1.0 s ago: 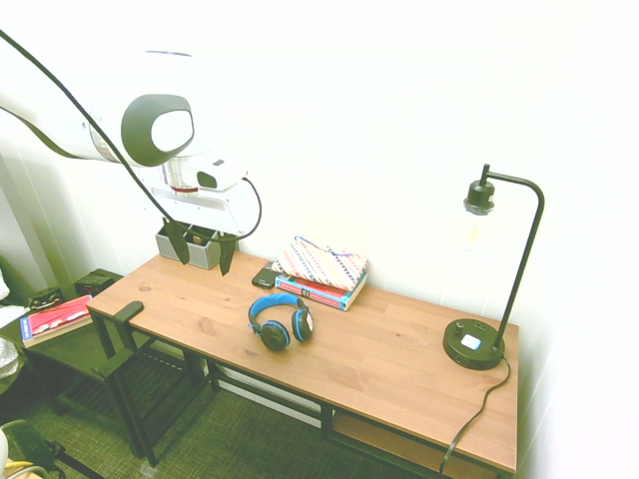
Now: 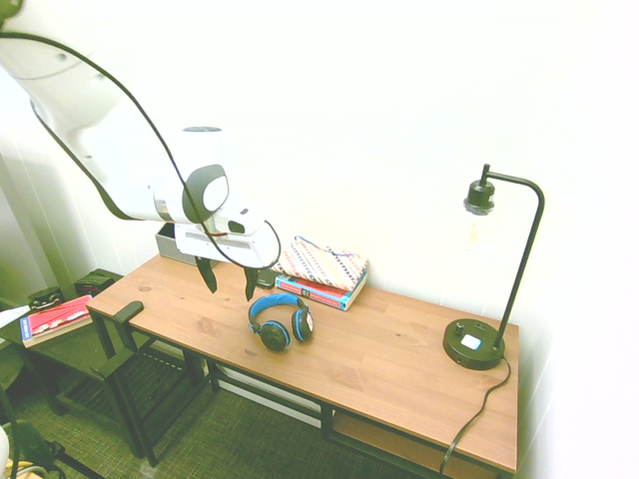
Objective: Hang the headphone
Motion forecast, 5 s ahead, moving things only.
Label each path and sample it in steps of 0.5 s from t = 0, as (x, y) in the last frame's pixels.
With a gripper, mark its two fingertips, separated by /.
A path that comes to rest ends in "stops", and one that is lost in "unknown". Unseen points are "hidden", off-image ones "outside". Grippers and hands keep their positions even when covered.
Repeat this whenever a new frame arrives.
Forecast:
blue and black headphones: (281, 321) (281, 321) (281, 321) (281, 322) (284, 324) (260, 319) (203, 302) (130, 306) (84, 343) (85, 363) (101, 377)
gripper: (252, 300)/(220, 292) (264, 310)/(234, 302) (269, 312)/(241, 305) (269, 312)/(242, 304) (259, 310)/(256, 309) (257, 308)/(257, 308) (186, 280)/(186, 280) (99, 287)/(99, 287) (55, 321)/(55, 321) (43, 356)/(43, 356) (73, 361)/(73, 361)

